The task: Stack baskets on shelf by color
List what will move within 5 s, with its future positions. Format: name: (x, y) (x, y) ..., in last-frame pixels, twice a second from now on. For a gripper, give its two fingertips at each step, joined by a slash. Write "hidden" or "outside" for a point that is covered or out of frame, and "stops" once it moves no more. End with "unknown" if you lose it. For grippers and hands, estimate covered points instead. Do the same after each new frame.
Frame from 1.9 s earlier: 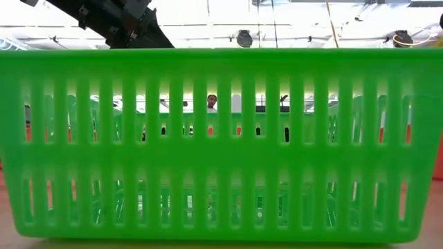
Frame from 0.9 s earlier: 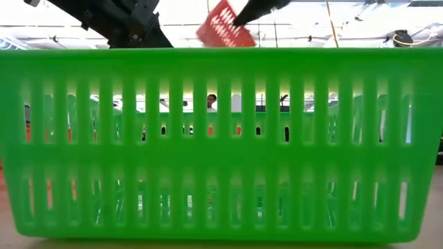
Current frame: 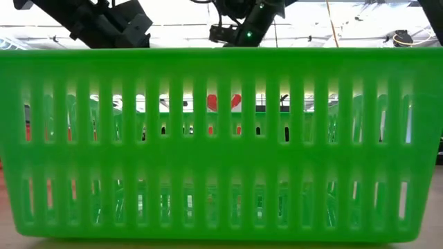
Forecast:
orange slotted basket: (221, 94) (223, 106) (224, 118) (225, 127) stops
orange slotted basket: (46, 145) (46, 145) (46, 145) (46, 145) (46, 145) (47, 142) (62, 126) (124, 113) (186, 100) (222, 97) (221, 109)
left gripper: (158, 90)/(165, 83) (146, 85)/(154, 78) (135, 81)/(143, 73) (122, 79)/(131, 71) (108, 85)/(117, 77) (111, 87)/(119, 79) (111, 87)/(119, 79) (111, 89)/(120, 81) stops
right gripper: (224, 89)/(221, 86) (211, 87)/(207, 83) (199, 86)/(193, 81) (173, 92)/(166, 86) (103, 124)/(97, 118) (74, 135)/(70, 130) (94, 125)/(91, 121) (144, 109)/(141, 106) (194, 93)/(191, 90) (223, 87)/(220, 85) (220, 98)/(217, 95)

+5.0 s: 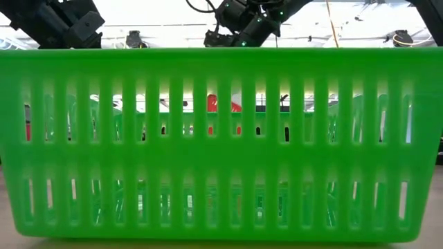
orange slotted basket: (221, 109) (221, 109) (221, 110) (221, 110) (223, 116) (224, 123) stops
green slotted basket: hidden hidden hidden hidden hidden hidden hidden hidden hidden (24, 97) (93, 73)
left gripper: (112, 91)/(120, 83) (112, 91)/(120, 83) (112, 91)/(120, 83) (112, 91)/(120, 83) (112, 91)/(120, 83) (111, 91)/(119, 83) (66, 92)/(81, 84) (5, 110)/(30, 103) (2, 146)/(19, 141) (8, 103)/(16, 100) (90, 54)/(96, 51)
right gripper: (220, 98)/(217, 95) (219, 101)/(216, 98) (217, 103)/(215, 101) (216, 106)/(213, 103) (221, 100)/(217, 97) (226, 94)/(221, 91) (255, 76)/(249, 74) (291, 57)/(285, 54) (298, 53)/(294, 48) (303, 50)/(299, 45) (301, 47)/(297, 42)

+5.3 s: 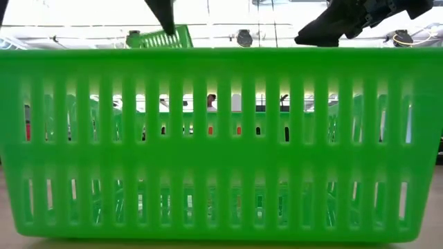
green slotted basket: (220, 144) (220, 144) (220, 144) (220, 144) (209, 129) (180, 93) (171, 99) (162, 105) (152, 111) (159, 108) (166, 106)
green slotted basket: (161, 50) (170, 99) (175, 129) (175, 129) (175, 129) hidden hidden hidden hidden hidden hidden
left gripper: (170, 35)/(174, 33) (173, 89)/(176, 87) (168, 118)/(175, 116) (167, 94)/(176, 93) (166, 80)/(177, 79) outside outside outside outside outside outside
right gripper: (298, 44)/(294, 39) (302, 50)/(297, 45) (299, 55)/(294, 51) (302, 92)/(294, 84) (315, 126)/(304, 115) (343, 156)/(329, 142) (334, 149)/(321, 135) (324, 142)/(314, 128) (315, 135)/(306, 121) (272, 125)/(265, 115) (229, 116)/(224, 109)

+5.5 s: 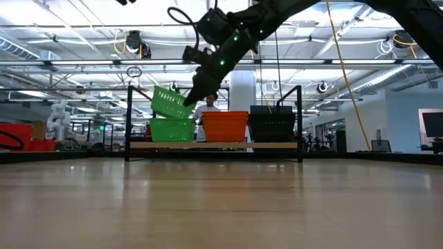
green slotted basket: (172, 104) (174, 115) (176, 128) stops
green slotted basket: hidden hidden hidden hidden hidden hidden hidden hidden hidden (177, 96) (177, 110)
left gripper: (124, 6)/(134, 3) (122, 12)/(132, 10) (123, 15)/(134, 11) (155, 37)/(165, 29) (182, 49)/(190, 37) (178, 55)/(185, 44) (166, 64)/(174, 55) (154, 47)/(163, 41) (142, 30)/(152, 26) (137, 22)/(147, 20) (159, 50)/(166, 48)
right gripper: (186, 106)/(183, 103) (186, 104)/(183, 101) (219, 59)/(215, 57) outside outside outside outside outside outside (183, 86)/(180, 83) (200, 72)/(196, 69)

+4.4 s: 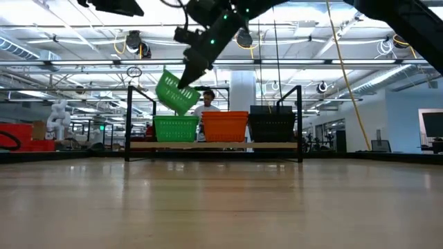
green slotted basket: (177, 93) (177, 107) (177, 122) stops
left gripper: (133, 16)/(143, 15) (155, 44)/(162, 43) (176, 73)/(181, 71) (187, 106)/(191, 104) (175, 119)/(180, 117) (174, 101)/(178, 99) (155, 79)/(159, 77) (131, 58)/(134, 55) (121, 64)/(125, 61) (117, 76)/(120, 72) (116, 81)/(119, 77)
right gripper: (180, 89)/(177, 86) (196, 74)/(193, 72) (213, 60)/(209, 57) (242, 46)/(239, 43) (252, 56)/(248, 52) (261, 44)/(256, 40) (305, 28)/(300, 22) (358, 13)/(352, 4) (371, 20)/(364, 9) (373, 32)/(366, 21) (370, 39)/(365, 30)

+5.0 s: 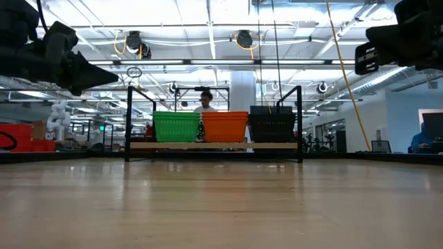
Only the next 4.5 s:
right gripper: (370, 39)/(365, 30) (366, 39)/(361, 29) (362, 39)/(356, 29) (357, 39)/(351, 28) stops

